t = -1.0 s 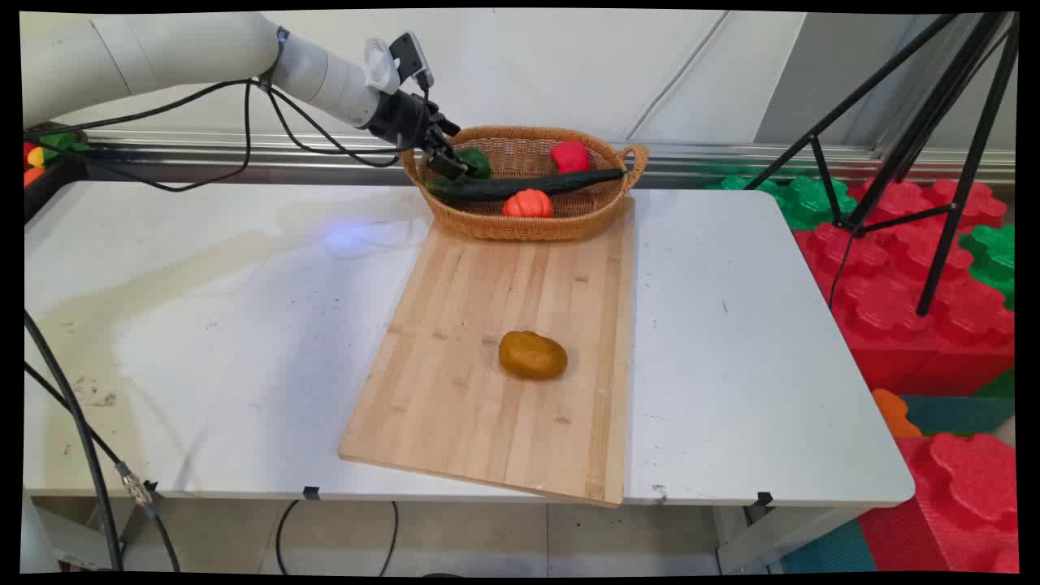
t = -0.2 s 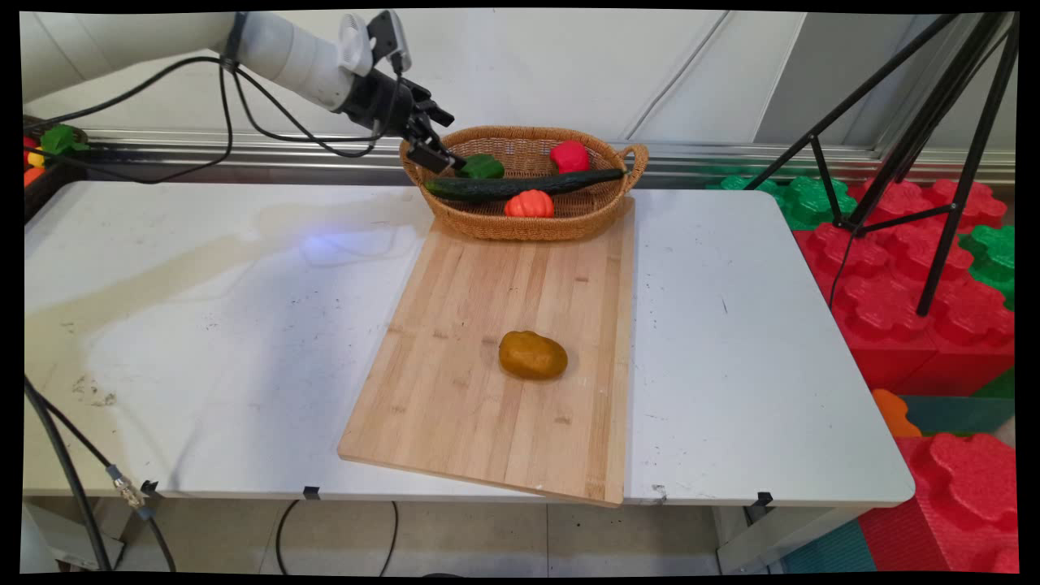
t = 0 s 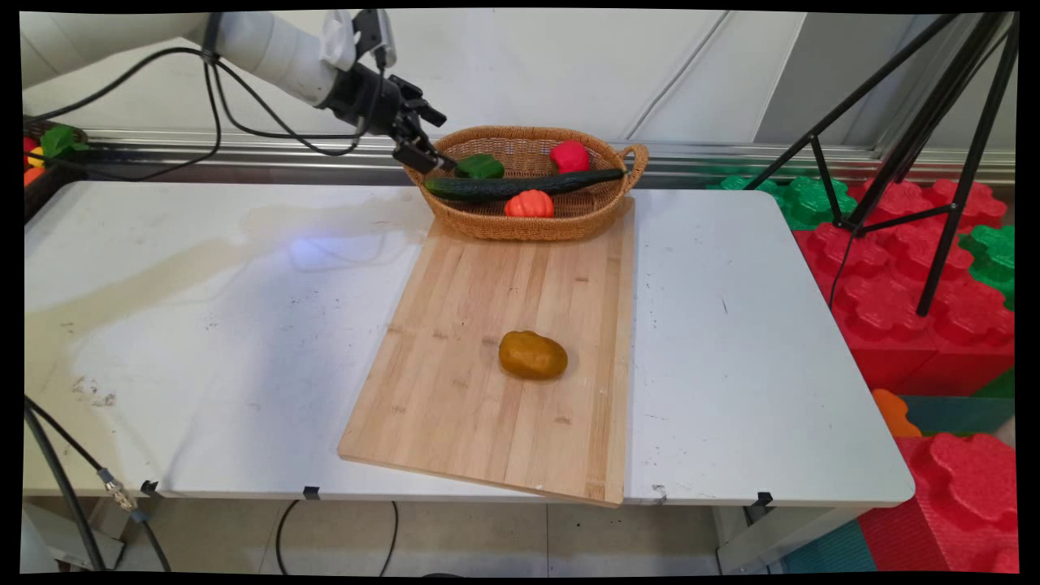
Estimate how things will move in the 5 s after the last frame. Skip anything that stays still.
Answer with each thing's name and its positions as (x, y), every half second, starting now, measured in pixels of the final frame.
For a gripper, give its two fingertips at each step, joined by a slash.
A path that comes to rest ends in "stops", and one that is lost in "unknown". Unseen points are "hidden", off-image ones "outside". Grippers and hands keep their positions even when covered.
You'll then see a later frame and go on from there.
brown potato: (533, 356) (533, 356) (533, 356) (533, 356) (533, 356) (533, 356) (533, 356) (534, 355) (537, 351) (532, 338) (522, 319)
black robot gripper: (452, 164)/(444, 120) (430, 180)/(425, 131) (418, 206)/(421, 154) (419, 247)/(429, 191) (440, 286)/(453, 226) (465, 329)/(479, 269) (487, 359)/(499, 300) (506, 373)/(516, 319) (523, 371)/(528, 328) (524, 360)/(526, 321) (514, 342)/(515, 304)

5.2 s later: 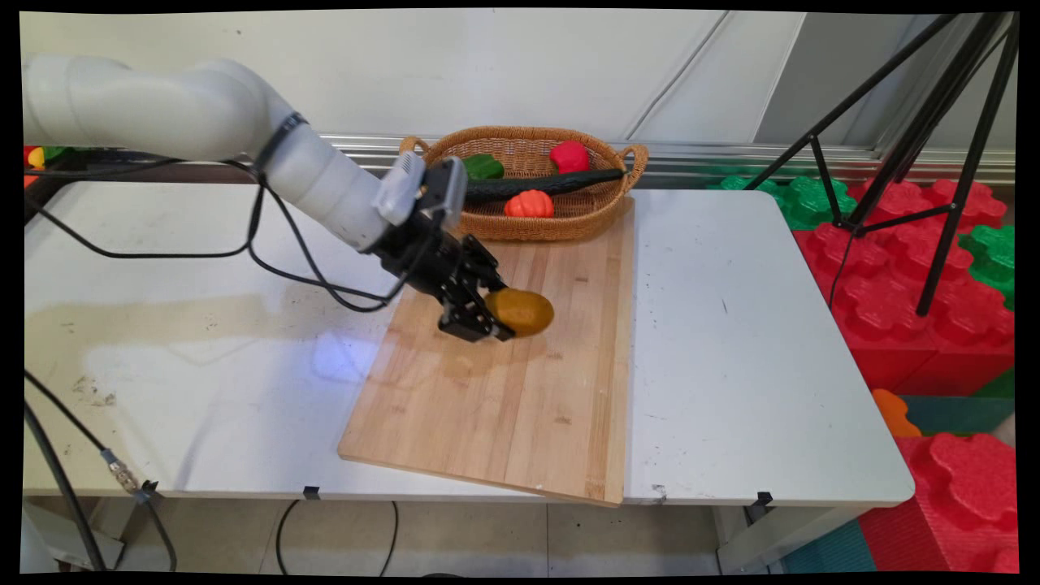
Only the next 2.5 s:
brown potato: (518, 312) (487, 245) (463, 174) (460, 138) (477, 137) (489, 140)
black robot gripper: (510, 335)/(510, 297) (481, 268)/(478, 229) (460, 196)/(454, 159) (461, 160)/(453, 128) (480, 157)/(470, 128) (492, 159)/(483, 132)

